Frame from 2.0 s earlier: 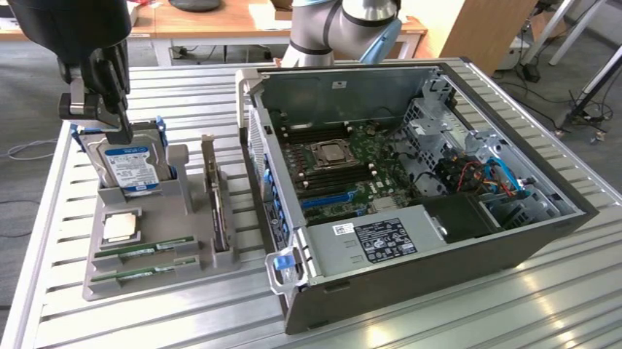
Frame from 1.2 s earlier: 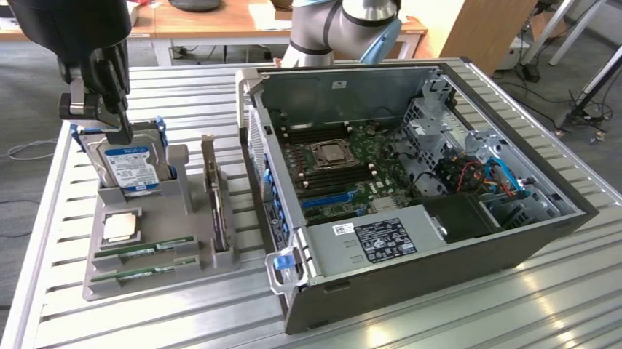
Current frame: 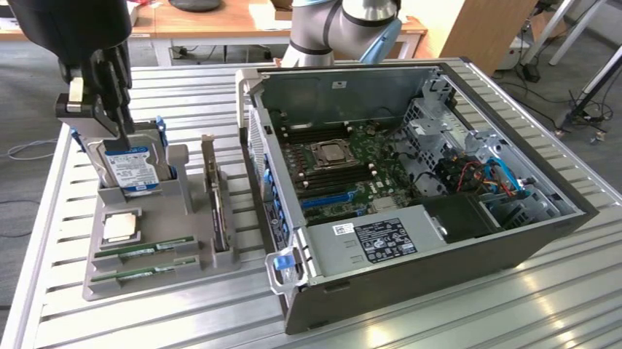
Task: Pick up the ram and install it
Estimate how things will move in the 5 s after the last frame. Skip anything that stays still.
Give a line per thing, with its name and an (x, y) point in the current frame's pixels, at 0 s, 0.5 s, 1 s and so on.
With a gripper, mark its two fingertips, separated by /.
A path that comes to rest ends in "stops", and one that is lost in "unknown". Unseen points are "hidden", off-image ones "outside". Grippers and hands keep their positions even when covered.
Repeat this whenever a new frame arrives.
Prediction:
gripper: (124, 132)/(119, 148) (126, 136)/(121, 152) (127, 140)/(123, 157) (129, 145)/(125, 161) (131, 149)/(127, 166) (133, 153)/(128, 170) (133, 155)/(129, 171) (133, 158)/(129, 174) (132, 161)/(128, 178) (132, 165)/(128, 182) (132, 169)/(128, 187)

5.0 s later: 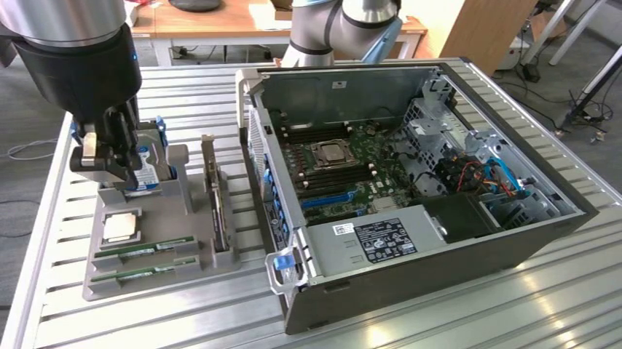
gripper: (132, 169)/(128, 187) (132, 172)/(127, 190) (132, 172)/(128, 190) (133, 175)/(129, 193) (134, 178)/(130, 196) (135, 181)/(132, 198) (137, 184)/(133, 201) (138, 187)/(134, 204) (139, 190)/(136, 208) (141, 193)/(137, 210) (142, 196)/(138, 213)

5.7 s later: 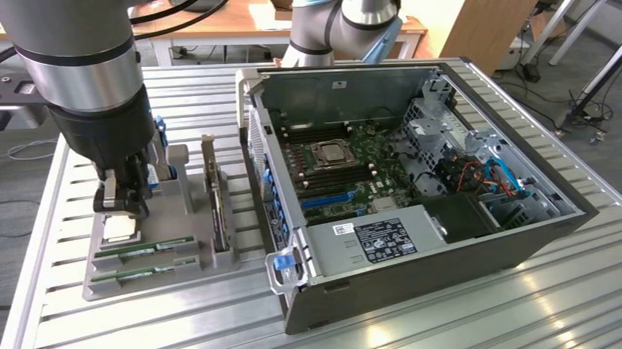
gripper: (143, 199)/(140, 216) (143, 199)/(140, 217) (143, 201)/(140, 218) (143, 203)/(140, 221) (143, 206)/(139, 223) (143, 206)/(140, 223) (144, 207)/(140, 225) (145, 209)/(141, 227) (146, 211)/(142, 229) stops

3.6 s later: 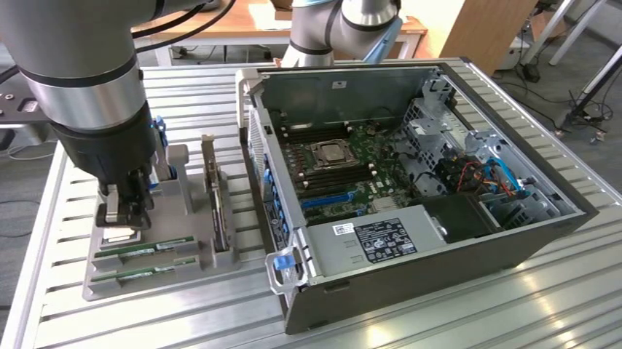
gripper: (145, 210)/(142, 227) (146, 212)/(142, 229) (147, 214)/(144, 232) (147, 214)/(144, 232) (147, 216)/(144, 234) (147, 217)/(144, 234) (147, 218)/(144, 236) (148, 220)/(145, 238) stops

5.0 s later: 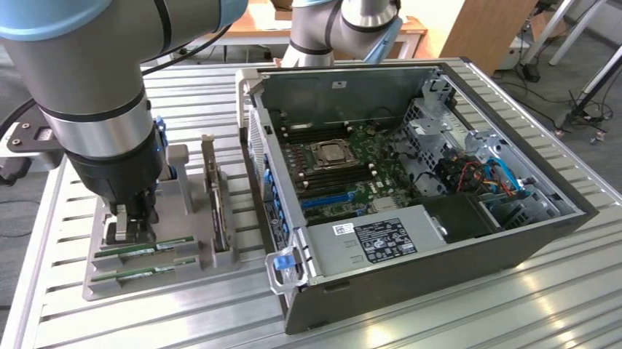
gripper: (150, 224)/(147, 241) (150, 224)/(147, 242) (150, 227)/(147, 244) (150, 229)/(147, 246) (150, 230)/(148, 248) (151, 232)/(148, 249) (151, 234)/(148, 252) (151, 235)/(148, 253) stops

